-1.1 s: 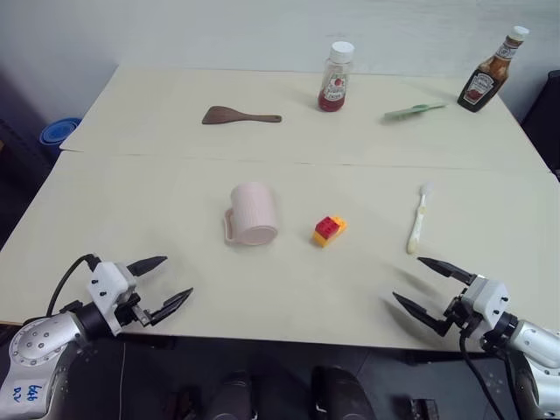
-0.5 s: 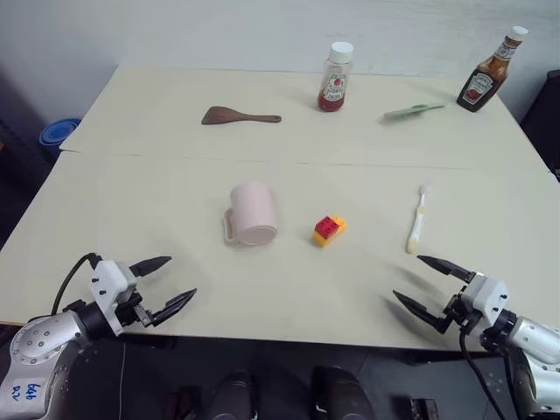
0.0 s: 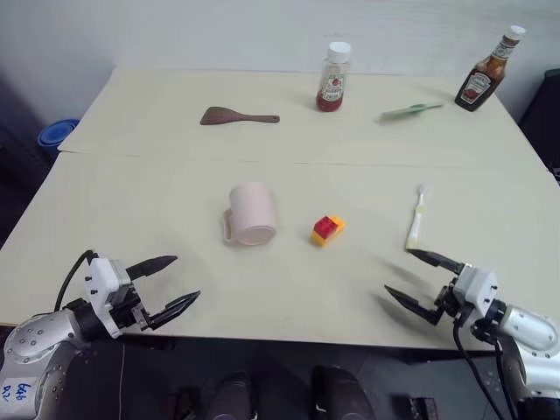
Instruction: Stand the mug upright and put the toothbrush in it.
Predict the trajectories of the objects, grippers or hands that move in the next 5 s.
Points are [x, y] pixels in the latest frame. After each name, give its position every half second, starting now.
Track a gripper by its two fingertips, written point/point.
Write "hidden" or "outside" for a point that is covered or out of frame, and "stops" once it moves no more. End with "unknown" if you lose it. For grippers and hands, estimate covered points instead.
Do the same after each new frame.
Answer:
pink mug: [251, 214] [247, 214] [246, 214] [242, 215] [237, 215] [245, 215] [252, 213] [262, 213] [279, 213] [285, 210] [326, 193]
red and yellow toy blocks: [329, 230] [324, 229] [333, 214] [404, 216] [492, 232] [498, 240] [507, 244] [508, 246] [516, 251] stops
white and yellow toothbrush: [417, 219] [411, 217] [411, 216] [408, 214] [404, 212] [410, 216] [419, 219] [420, 219] [428, 223] [426, 223] [423, 223]
left gripper: [178, 257]/[200, 291] [205, 257]/[221, 296] [212, 255]/[228, 296] [215, 246]/[232, 288] [199, 238]/[220, 275] [130, 242]/[163, 260] [174, 215]/[198, 217] [233, 216]/[238, 219] [260, 216]/[261, 221] [264, 210]/[265, 218] [296, 170]/[301, 179]
right gripper: [406, 249]/[384, 285] [323, 212]/[321, 247] [310, 202]/[312, 230] [389, 201]/[378, 218] [479, 203]/[453, 221] [428, 202]/[411, 244] [381, 234]/[369, 278] [388, 235]/[372, 278] [397, 243]/[379, 283] [406, 247]/[386, 287] [422, 247]/[398, 287]

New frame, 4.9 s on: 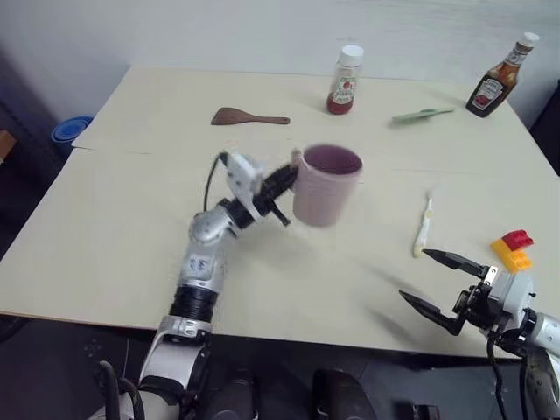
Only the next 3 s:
pink mug: [325, 184] [329, 230] [327, 237] [328, 237] [331, 236] [327, 236] [321, 235]
red and yellow toy blocks: [514, 251] [506, 245] hidden hidden [503, 240] [503, 240] hidden
white and yellow toothbrush: [424, 224] [418, 221] [413, 218] [414, 217] [416, 216] [405, 188] [378, 147]
left gripper: [294, 165]/[298, 171] [305, 194]/[310, 214] [267, 205]/[280, 235] [226, 211]/[240, 248] [218, 217]/[233, 261] [219, 223]/[234, 268] [219, 220]/[235, 265]
right gripper: [422, 250]/[399, 291] [422, 233]/[395, 273] [427, 225]/[398, 258] [440, 216]/[408, 237] [418, 215]/[406, 222] [400, 187]/[395, 192] [377, 150]/[371, 155]

